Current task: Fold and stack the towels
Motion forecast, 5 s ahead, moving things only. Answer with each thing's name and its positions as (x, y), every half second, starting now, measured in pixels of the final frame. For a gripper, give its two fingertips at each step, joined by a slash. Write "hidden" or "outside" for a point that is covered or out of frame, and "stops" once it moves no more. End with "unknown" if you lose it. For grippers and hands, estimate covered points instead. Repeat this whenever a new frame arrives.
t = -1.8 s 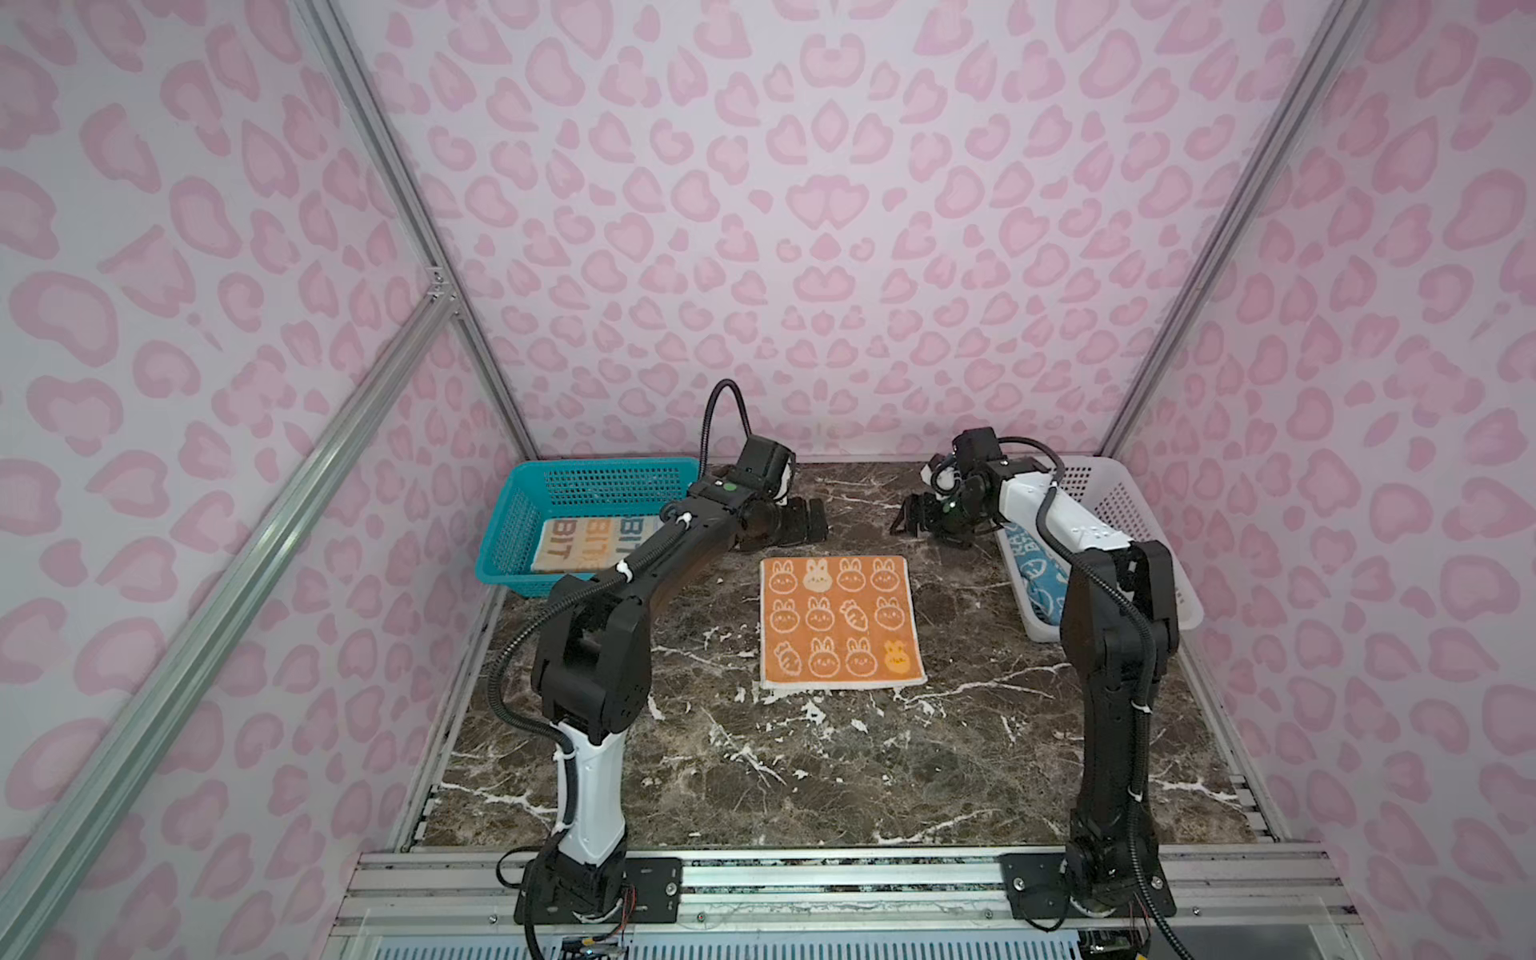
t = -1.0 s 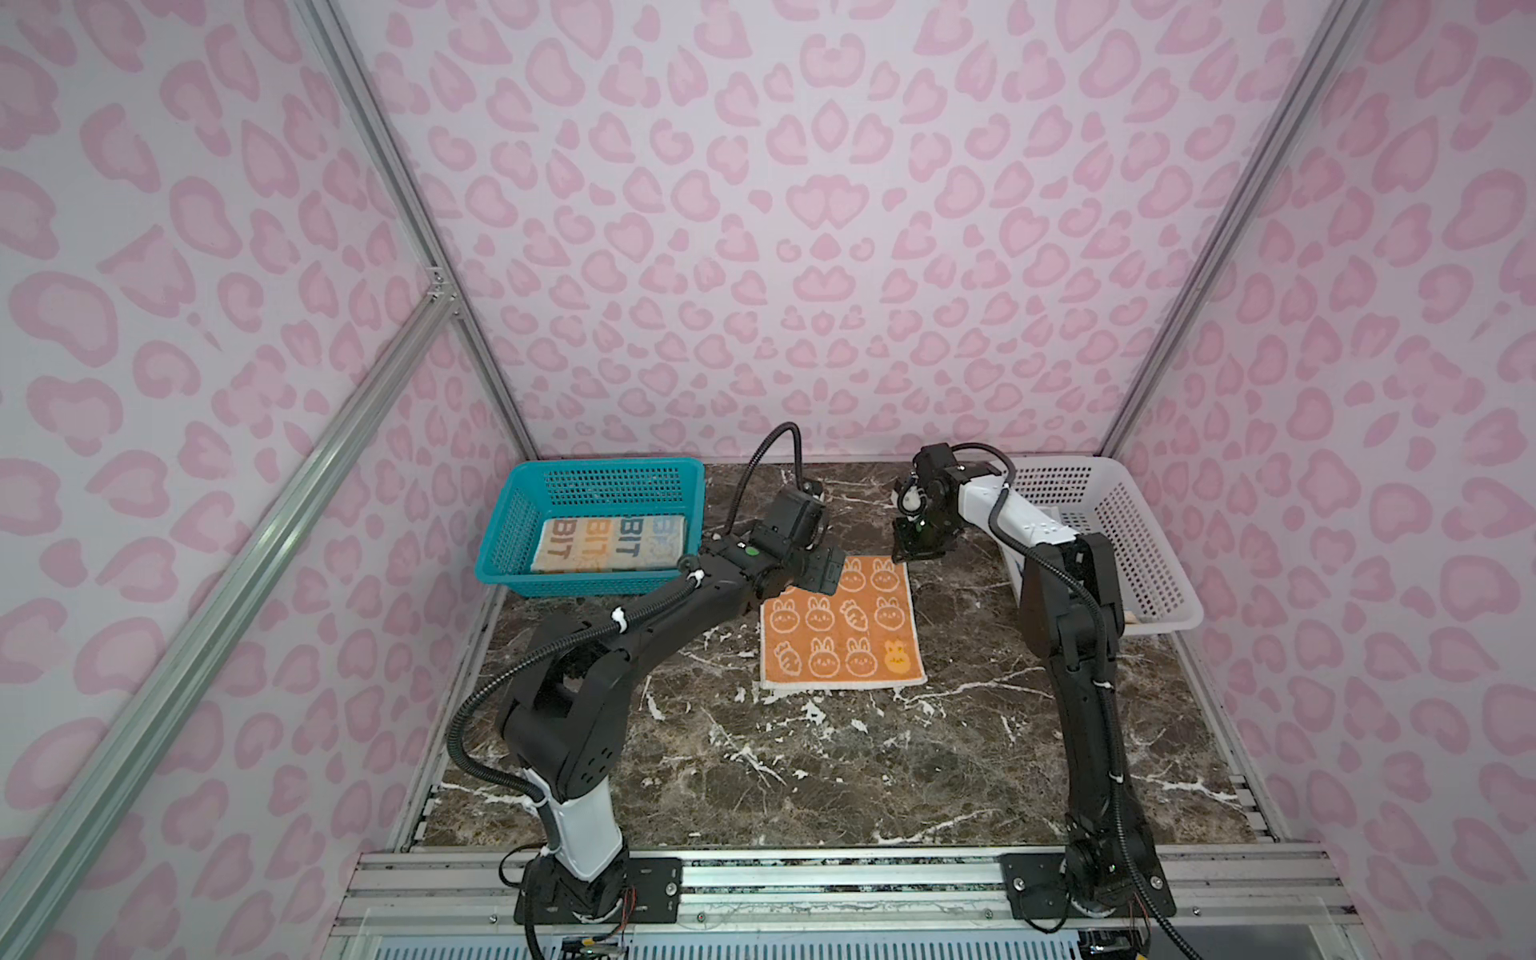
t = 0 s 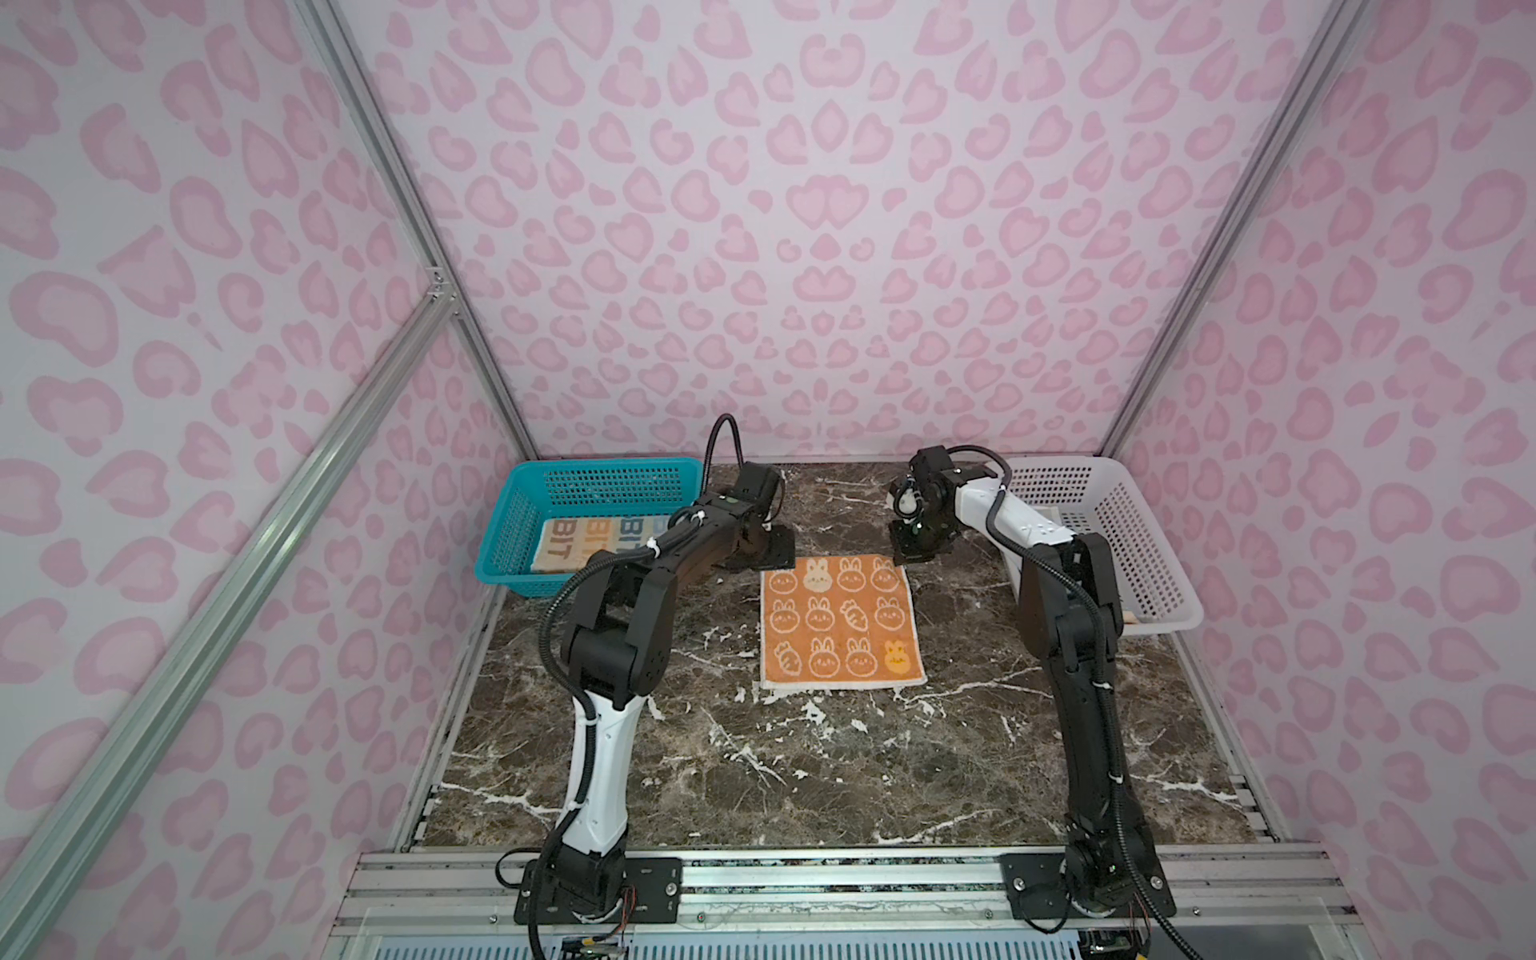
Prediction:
robot's left gripper: (753, 562)/(790, 559) (755, 567)/(778, 563) (763, 564)/(775, 562) (767, 563)/(768, 563) (761, 540)/(762, 540) (753, 563)/(755, 563) (753, 632)/(754, 632) (751, 621)/(753, 621) (755, 645)/(756, 645) (743, 623)/(788, 615) (767, 676)/(814, 661)
robot's right gripper: (895, 563)/(896, 563) (892, 564)/(894, 564) (891, 566)/(893, 566) (893, 565)/(894, 565) (899, 551)/(900, 551) (908, 576)/(909, 576) (909, 646)/(911, 646) (913, 630)/(914, 630) (912, 658)/(913, 658) (890, 630)/(928, 634) (862, 657)/(898, 673)

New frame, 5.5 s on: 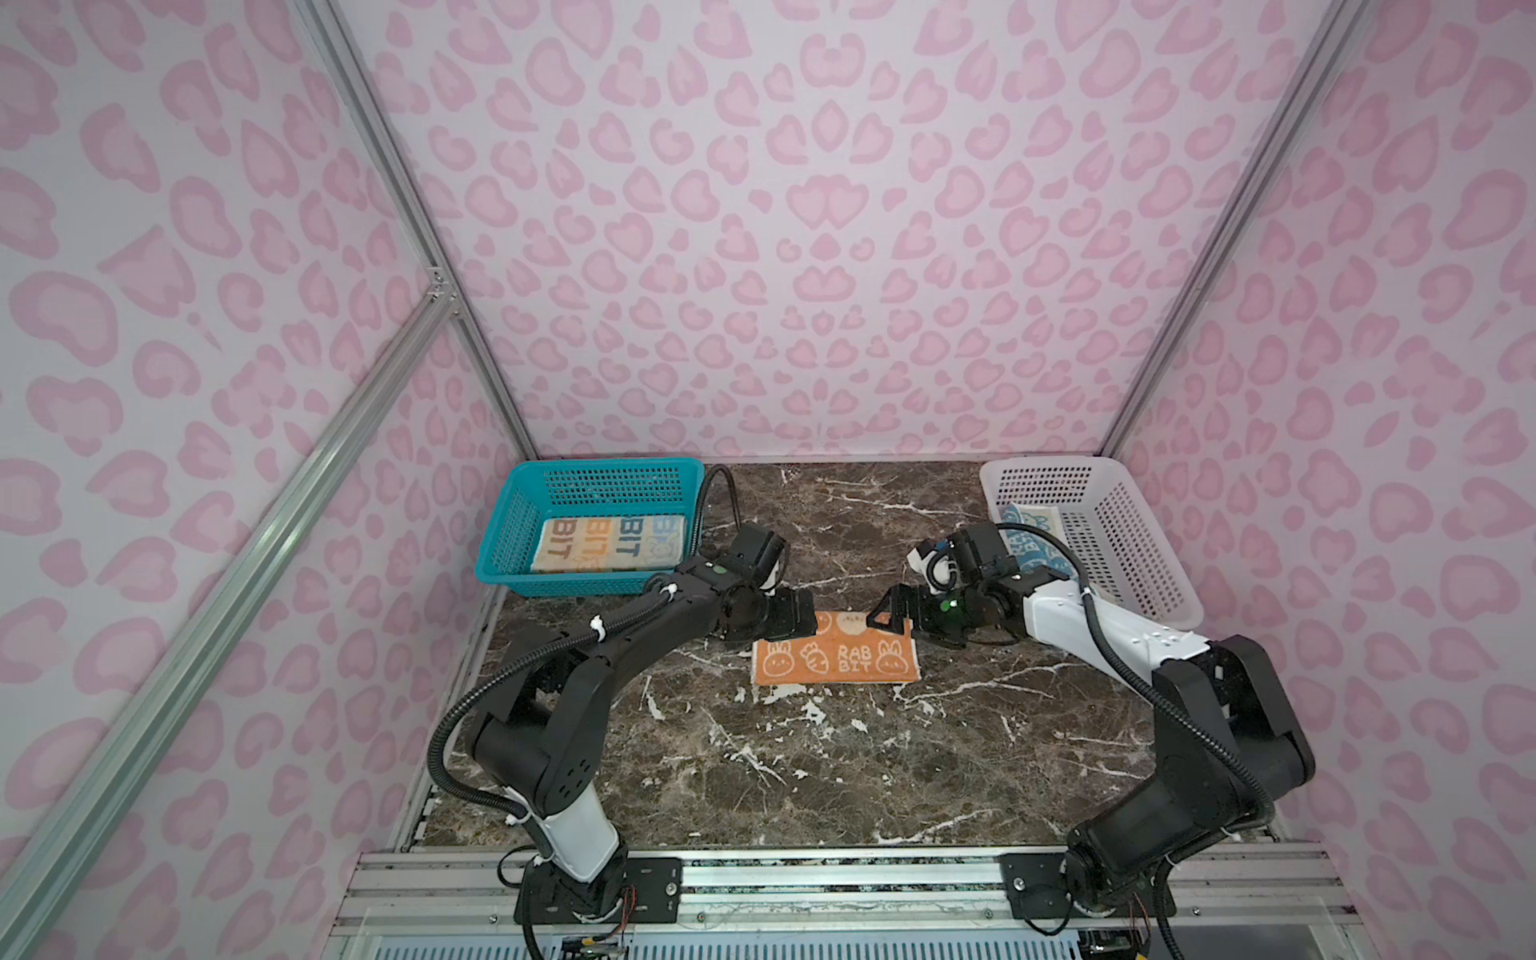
orange rabbit-print towel: (835, 650) (835, 650) (834, 650) (831, 649) (823, 642) (812, 632) (764, 585) (714, 538) (679, 524) (658, 518) (643, 529)
robot's left gripper: (759, 636)/(815, 627) (733, 657)/(790, 652) (753, 656)/(782, 654) (769, 655)/(781, 654) (773, 648)/(776, 648) (755, 614)/(758, 614) (716, 547)/(719, 548) (669, 500)/(673, 501) (611, 505)/(614, 506) (590, 508)/(593, 509) (582, 518)/(585, 519)
robot's right gripper: (869, 622)/(912, 635) (884, 647)/(931, 659) (874, 648)/(916, 657) (863, 649)/(900, 655) (862, 652)/(898, 658) (864, 641)/(910, 646) (846, 586)/(892, 586) (782, 545)/(829, 539) (753, 535)/(800, 527) (738, 529)/(786, 521) (738, 536)/(785, 529)

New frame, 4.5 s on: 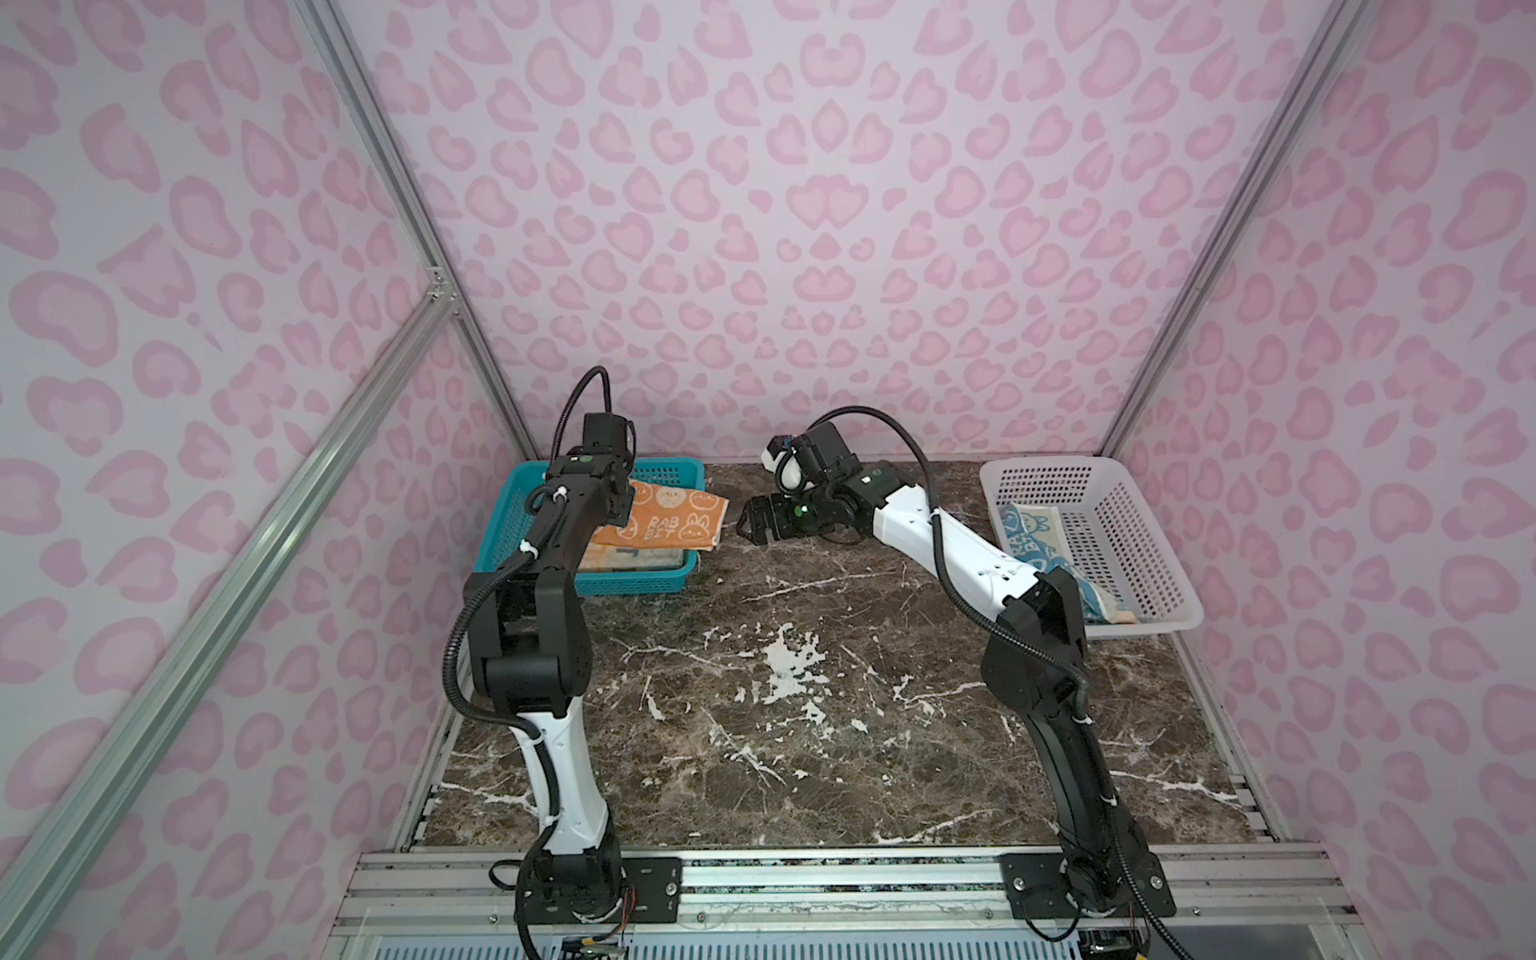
orange rabbit-print towel: (658, 518) (643, 529) (630, 538) (626, 538) (623, 538) (619, 538) stops
blue and cream rabbit-print towel: (1058, 569) (1058, 569) (1058, 569) (1058, 569) (1058, 569) (1058, 569) (1058, 569) (1058, 569) (1058, 569) (1062, 569) (1010, 561)
robot's left gripper: (590, 508)/(593, 509) (582, 518)/(585, 519) (580, 515)/(583, 516) (570, 510)/(573, 511) (565, 521)/(568, 522) (527, 507)/(582, 522) (561, 484)/(621, 488) (764, 454)/(818, 483) (910, 479)/(953, 525) (916, 490)/(959, 536) (880, 494)/(932, 536)
robot's right gripper: (738, 529)/(786, 521) (738, 536)/(785, 529) (737, 538)/(784, 531) (737, 541)/(784, 534) (736, 542)/(783, 536) (735, 542)/(781, 536) (762, 525)/(811, 519) (984, 490)/(1041, 512) (1049, 556)/(1096, 590) (1044, 581)/(1052, 587) (1049, 503)/(1051, 504)

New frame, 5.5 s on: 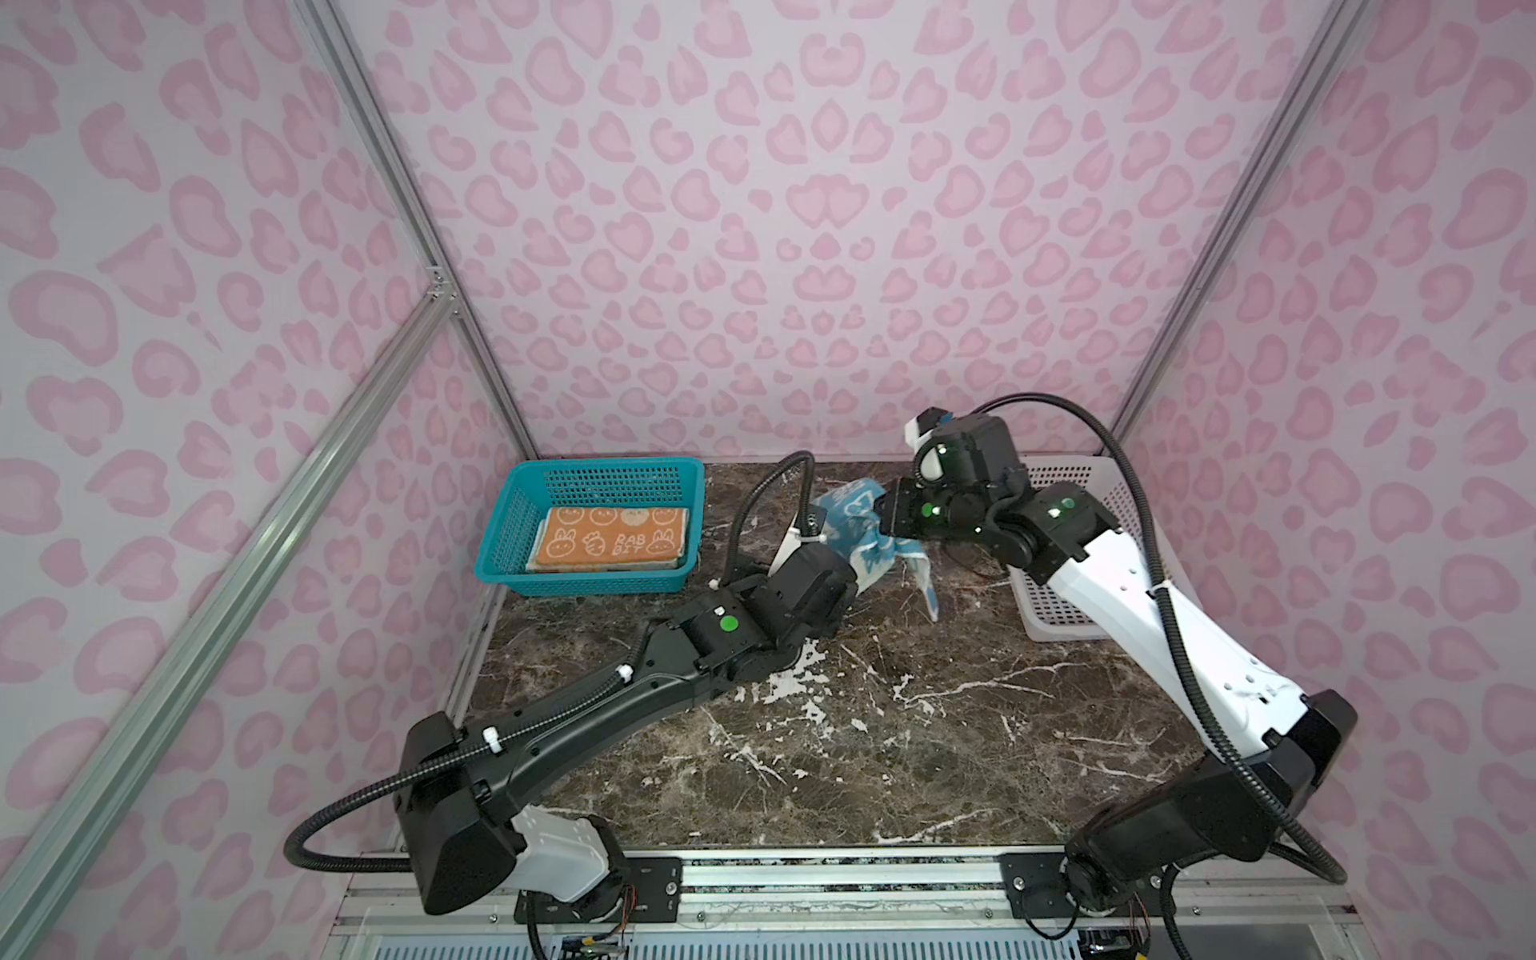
blue and cream rabbit-print towel: (866, 542) (810, 654) (800, 652) (794, 650) (790, 648) (791, 630) (810, 596) stops
robot's left gripper: (758, 561)/(826, 582) (706, 624)/(772, 633) (692, 644)/(758, 644) (692, 662)/(757, 659) (695, 663)/(759, 660) (688, 668)/(753, 664) (697, 664)/(761, 663) (707, 648)/(768, 643) (726, 643)/(783, 634) stops
robot's right gripper: (879, 504)/(880, 505) (854, 643)/(897, 644) (817, 669)/(840, 669) (829, 683)/(860, 684) (816, 689)/(836, 691) (810, 613)/(812, 614) (878, 559)/(882, 561) (884, 602)/(914, 611) (877, 620)/(887, 623) stops

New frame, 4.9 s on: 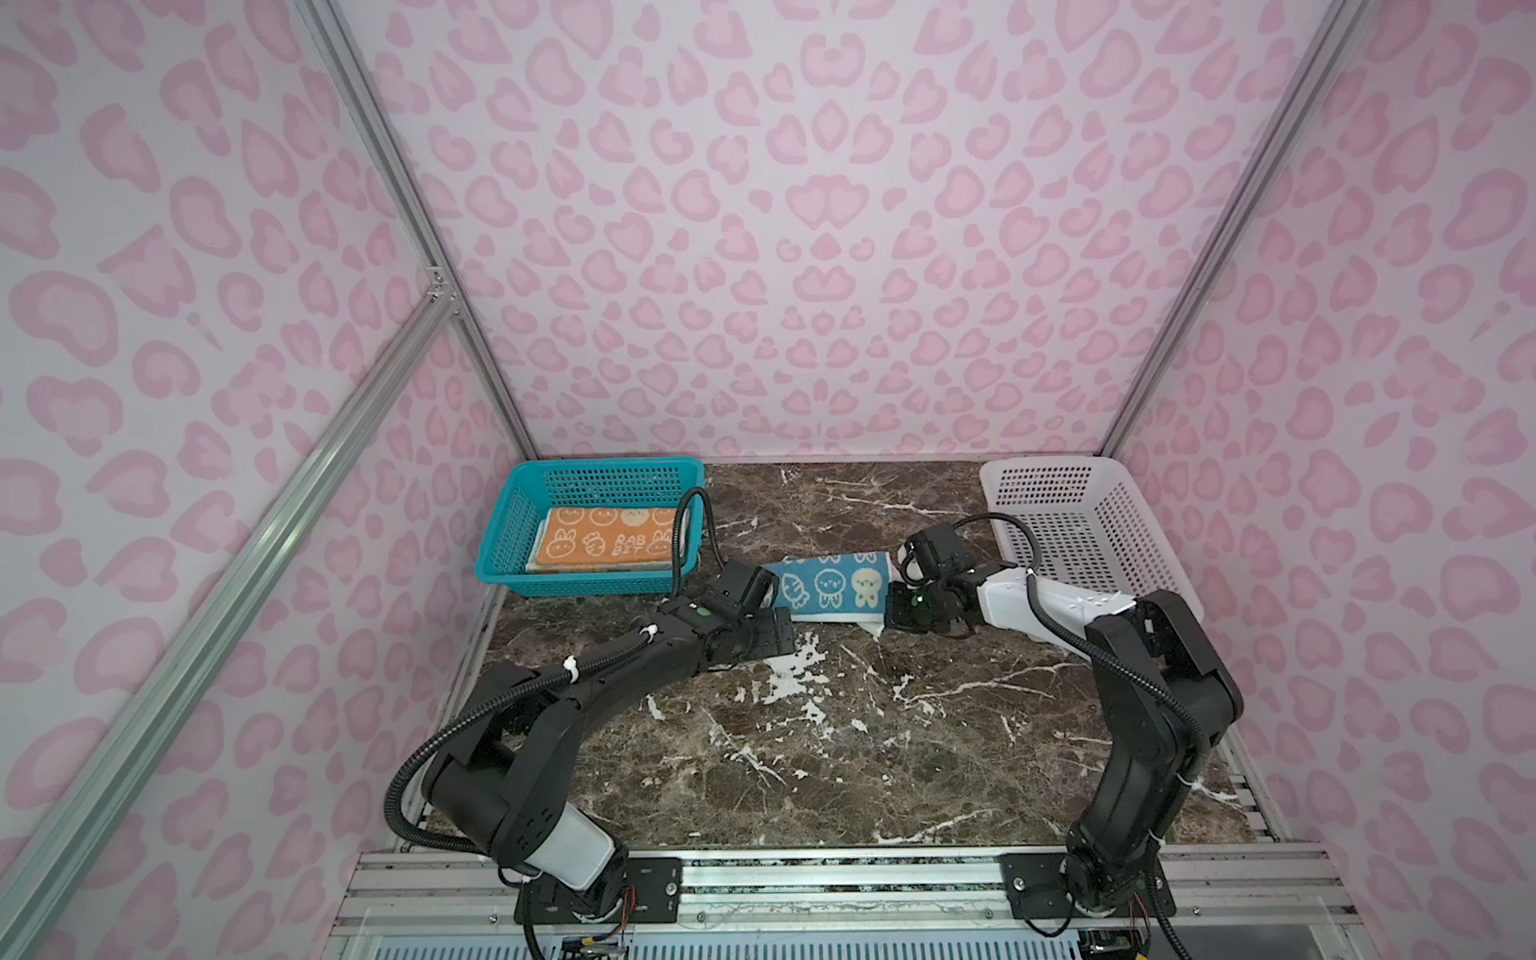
blue and cream rabbit-print towel: (816, 590) (823, 590) (833, 602) (836, 605) (838, 605) (838, 564) (833, 550) (839, 614) (835, 646) (837, 674) (838, 686)
robot's left gripper: (729, 643)/(786, 634) (731, 641)/(787, 634) (743, 642)/(783, 642) (747, 647)/(776, 647) (767, 650)/(770, 650) (764, 524)/(767, 523) (726, 497)/(730, 496) (753, 475)/(756, 473) (776, 532)/(778, 531) (762, 623)/(765, 622) (762, 707)/(765, 706)
robot's right gripper: (885, 618)/(887, 619) (892, 612)/(893, 612) (904, 635)/(906, 635) (903, 636)/(905, 636) (902, 628)/(903, 628) (913, 523)/(914, 523) (974, 503)/(975, 502) (950, 444)/(951, 444) (904, 520)/(905, 521) (916, 634)/(917, 634) (910, 715)/(912, 716)

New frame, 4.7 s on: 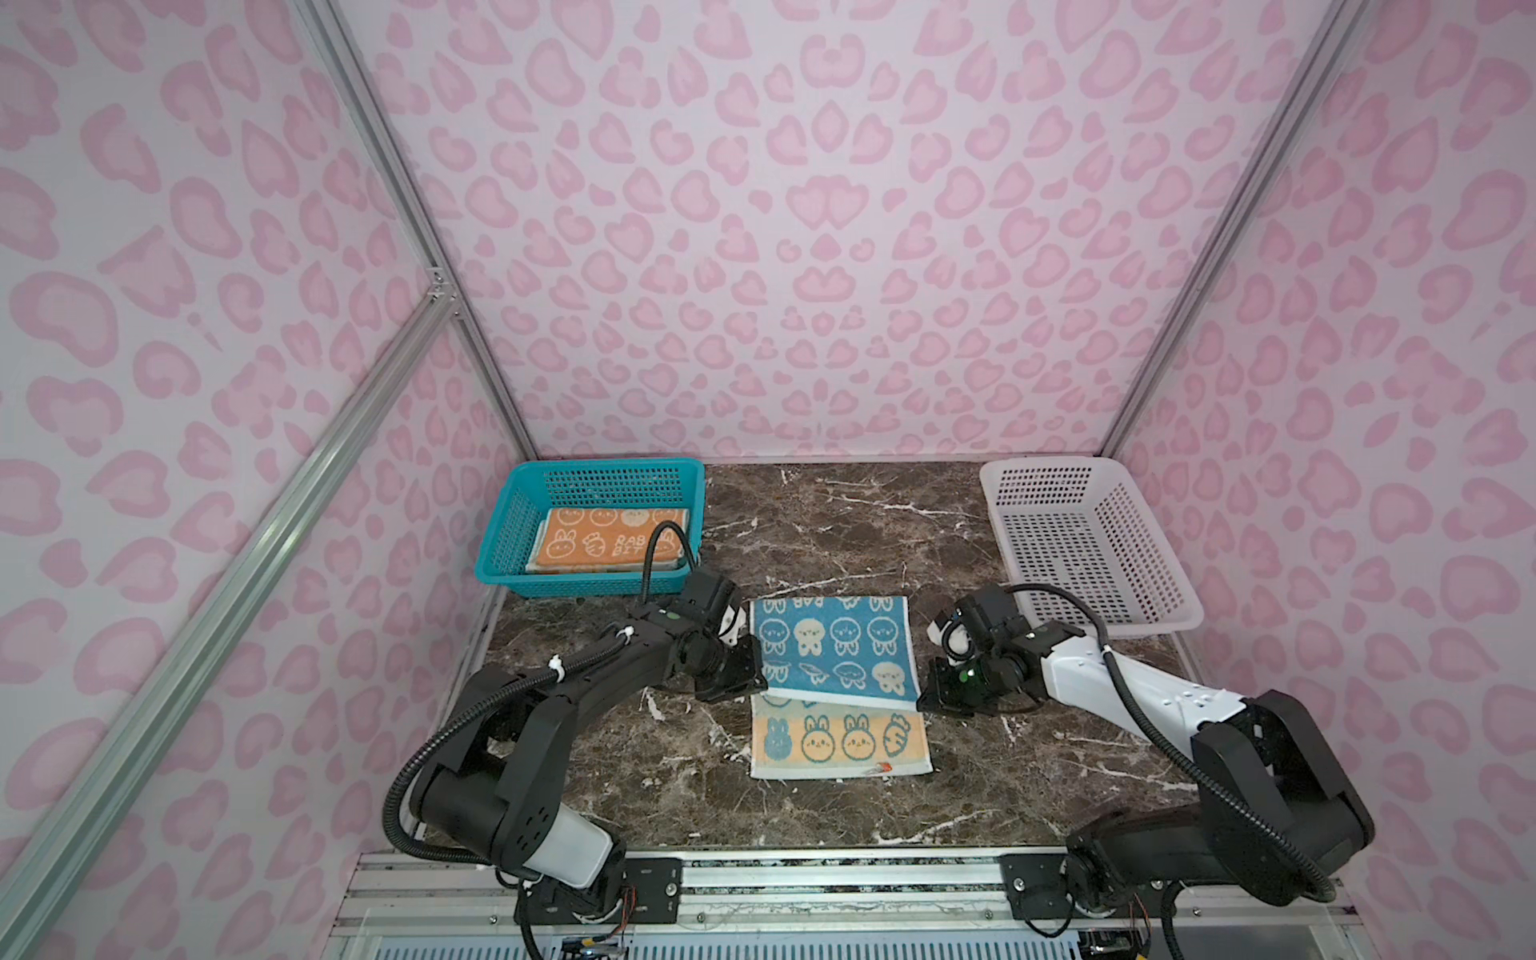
blue and cream rabbit-print towel: (838, 686) (839, 663) (839, 625) (839, 615) (839, 620) (839, 622) (839, 623) stops
robot's left gripper: (762, 686)/(764, 685) (777, 683)/(779, 682) (769, 589)/(772, 588) (771, 615)/(774, 614) (776, 675)/(778, 674) (776, 685)/(779, 684) (783, 682)/(786, 682) (780, 699)/(783, 698) (776, 701)/(781, 699) (768, 701)/(786, 696) (747, 697)/(800, 683)
robot's right gripper: (919, 706)/(920, 706) (900, 683)/(901, 684) (892, 602)/(893, 603) (904, 579)/(905, 580) (924, 656)/(925, 657) (922, 662)/(923, 663) (929, 654)/(931, 655) (930, 671)/(931, 672) (927, 673)/(929, 673) (927, 673)/(937, 676) (914, 655)/(944, 663)

